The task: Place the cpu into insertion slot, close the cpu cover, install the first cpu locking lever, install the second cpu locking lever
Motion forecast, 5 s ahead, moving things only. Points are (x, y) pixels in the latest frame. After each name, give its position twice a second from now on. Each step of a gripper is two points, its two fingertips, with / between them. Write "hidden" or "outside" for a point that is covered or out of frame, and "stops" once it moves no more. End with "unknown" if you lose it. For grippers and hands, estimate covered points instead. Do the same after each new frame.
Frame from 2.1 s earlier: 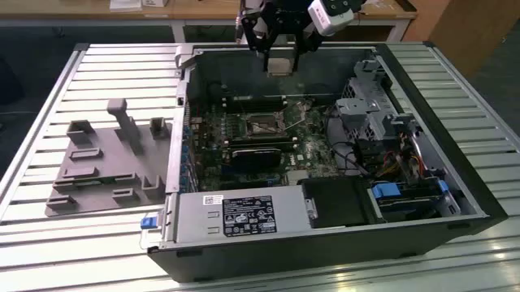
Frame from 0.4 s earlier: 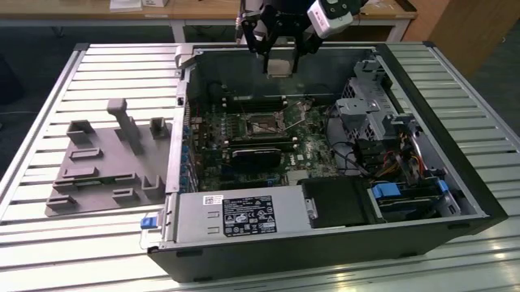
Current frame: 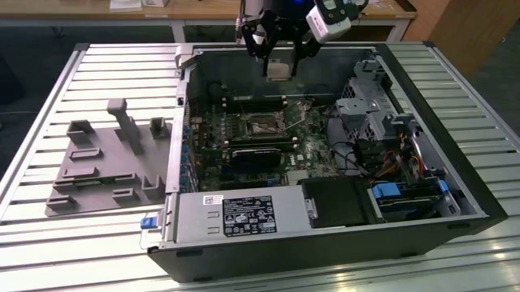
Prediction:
silver square CPU: (278, 71) (277, 76) (276, 80) (276, 83) (276, 86) (275, 89) (275, 92) (275, 94) stops
gripper: (289, 80)/(266, 80) (289, 84)/(266, 85) (287, 89)/(265, 89) (287, 92)/(264, 91) (287, 96)/(265, 93) (287, 99)/(265, 95) (287, 101)/(265, 96) (287, 104)/(266, 97) (286, 106)/(266, 98) stops

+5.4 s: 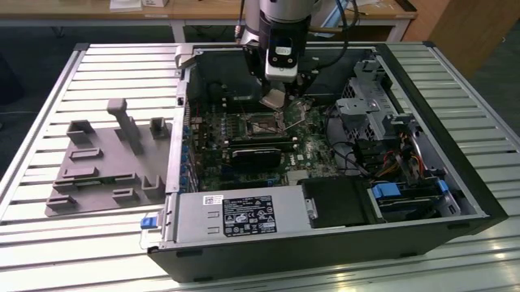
silver square CPU: (275, 99) (275, 100) (275, 101) (275, 103) (275, 104) (275, 106) (275, 107) (275, 109) (275, 110) stops
gripper: (285, 110)/(267, 100) (285, 111)/(268, 101) (285, 113)/(269, 102) (284, 115)/(269, 103) (284, 117)/(270, 104) (283, 118)/(271, 105) (283, 120)/(272, 106) (282, 122)/(273, 108) (281, 124)/(274, 109) stops

